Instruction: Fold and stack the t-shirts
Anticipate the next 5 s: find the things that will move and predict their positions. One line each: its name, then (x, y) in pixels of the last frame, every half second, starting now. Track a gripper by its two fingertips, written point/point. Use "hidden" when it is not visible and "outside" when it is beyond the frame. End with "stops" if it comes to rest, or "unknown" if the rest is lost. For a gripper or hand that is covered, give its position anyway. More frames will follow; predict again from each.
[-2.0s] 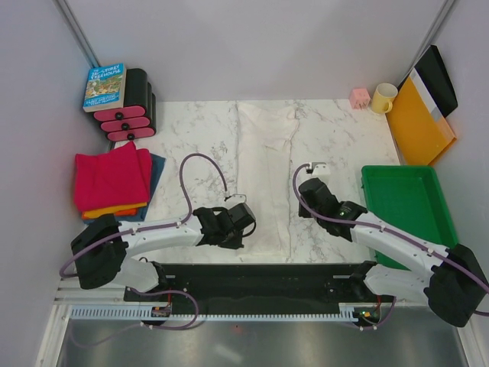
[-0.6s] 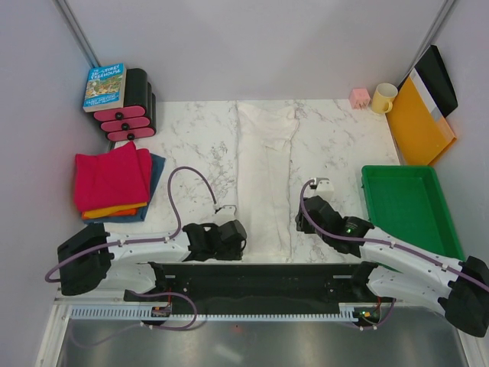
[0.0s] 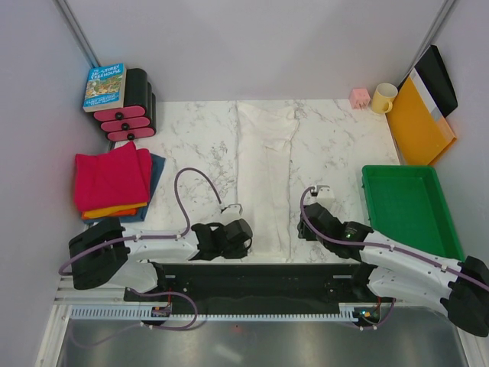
white t-shirt: (264, 179) (264, 182) (264, 182) (264, 182) (264, 187) (264, 189) (265, 181) (266, 165) stops
robot's left gripper: (244, 252)/(245, 251) (242, 254)/(242, 254) (242, 255)/(242, 255) (242, 255)/(242, 255) (240, 256)/(240, 256) (232, 254)/(232, 254) (234, 246)/(234, 246) (241, 211)/(241, 211) (239, 178)/(239, 178) (242, 170)/(242, 170) (244, 166)/(244, 166)
robot's right gripper: (298, 227)/(306, 227) (283, 242)/(292, 241) (275, 253)/(285, 252) (279, 256)/(289, 256) (281, 261)/(281, 261) (279, 266)/(279, 266) (286, 239)/(286, 239) (296, 207)/(296, 207) (291, 178)/(291, 178) (290, 170)/(290, 170) (287, 169)/(287, 169)

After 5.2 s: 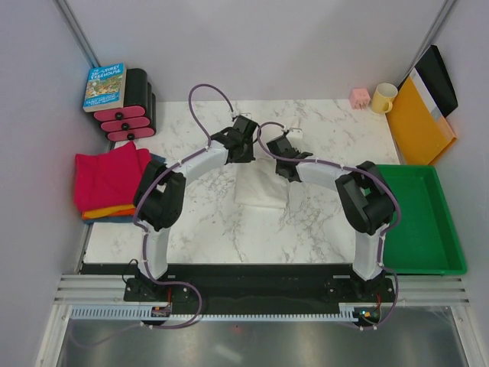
white t-shirt: (264, 163) (264, 163) (264, 174) (264, 185) (264, 192) stops
robot's left gripper: (247, 159)/(247, 159) (231, 166)/(240, 165) (246, 191)/(247, 191) (245, 216)/(245, 216) (234, 228)/(245, 227) (223, 243)/(235, 241) (234, 238)/(236, 238) stops
robot's right gripper: (288, 168)/(288, 168) (271, 162)/(283, 163) (275, 189)/(275, 189) (277, 212)/(277, 212) (275, 212)/(294, 213) (285, 217)/(303, 218) (287, 222)/(305, 223) (276, 237)/(293, 237) (280, 247)/(290, 248) (281, 246)/(293, 248) (282, 243)/(291, 244)

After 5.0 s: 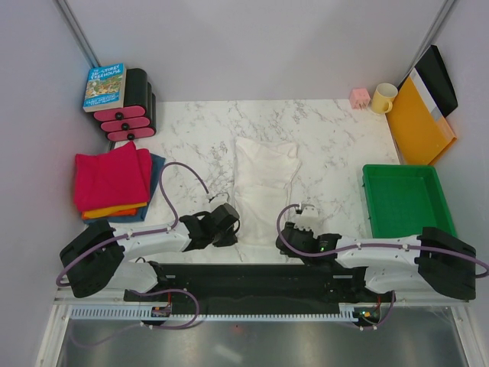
white t-shirt: (264, 192) (264, 191) (267, 185) (270, 180) (270, 175) (268, 167) (269, 163) (269, 165) (269, 173) (270, 183) (270, 183)
robot's left gripper: (235, 239)/(235, 239) (234, 240)/(234, 240) (233, 239)/(233, 239) (239, 220)/(239, 220) (251, 172)/(251, 172) (250, 143)/(250, 143) (252, 138)/(256, 138) (254, 144)/(254, 144) (251, 179)/(251, 179) (236, 177)/(254, 176) (173, 170)/(200, 162)
robot's right gripper: (282, 243)/(291, 244) (282, 245)/(282, 245) (285, 251)/(285, 251) (288, 222)/(288, 222) (305, 173)/(305, 173) (296, 145)/(296, 145) (293, 143)/(299, 145) (275, 149)/(275, 149) (276, 173)/(276, 173) (274, 166)/(289, 167) (286, 155)/(313, 154)

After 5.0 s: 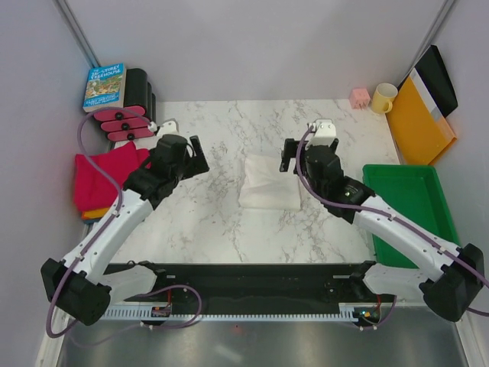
robot's left gripper: (178, 167)/(204, 159) (150, 183)/(175, 182) (166, 179)/(189, 182) (155, 182)/(179, 181) (163, 170)/(187, 171) (164, 172)/(188, 173) (164, 172)/(188, 173) (173, 135)/(196, 138) (213, 177)/(231, 180) (218, 181)/(236, 182) (225, 184)/(244, 186)
robot's right gripper: (284, 152)/(312, 151) (306, 165)/(335, 164) (306, 180)/(334, 179) (298, 176)/(324, 176) (292, 178)/(318, 178) (281, 172)/(307, 169) (260, 149)/(289, 150) (259, 165)/(284, 166) (283, 174)/(283, 174) (272, 180)/(272, 180) (262, 177)/(262, 177)

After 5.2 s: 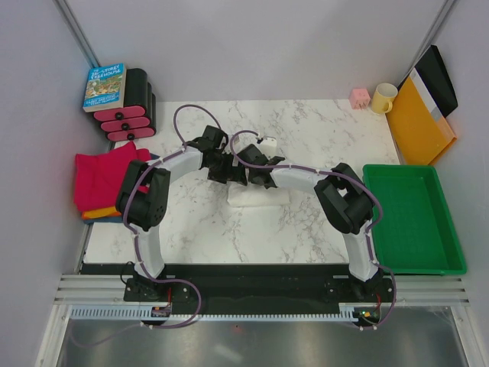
white t-shirt: (260, 181) (260, 181) (260, 182) (258, 182) (242, 179) (224, 175) (183, 150) (156, 148) (139, 154) (126, 162) (117, 166)
robot's left gripper: (226, 182)/(245, 184) (225, 181)/(242, 182) (231, 180)/(245, 181) (240, 185)/(240, 185) (230, 181)/(230, 181) (209, 168)/(209, 168) (175, 140)/(175, 140) (145, 136)/(145, 136) (114, 144)/(114, 144) (102, 169)/(102, 169) (83, 165)/(83, 165)
robot's right gripper: (259, 177)/(259, 177) (259, 178)/(259, 178) (259, 178)/(259, 178) (257, 178)/(257, 178) (247, 175)/(258, 176) (263, 157)/(277, 159) (278, 176)/(292, 177) (281, 180)/(295, 182) (279, 181)/(293, 181) (277, 182)/(291, 183) (278, 186)/(292, 187)

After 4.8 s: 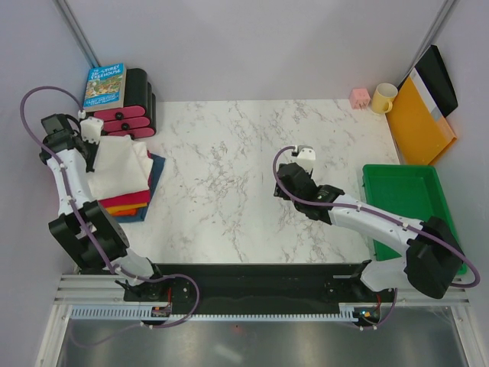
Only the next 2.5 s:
robot's left gripper: (87, 168)/(87, 168) (81, 170)/(94, 174) (86, 148)/(104, 149) (118, 180)/(125, 180) (92, 147)/(104, 145) (102, 162)/(114, 160)
robot's right gripper: (278, 184)/(292, 185) (278, 191)/(292, 192) (273, 195)/(287, 196) (265, 193)/(279, 194) (255, 193)/(270, 193) (258, 192)/(273, 193)

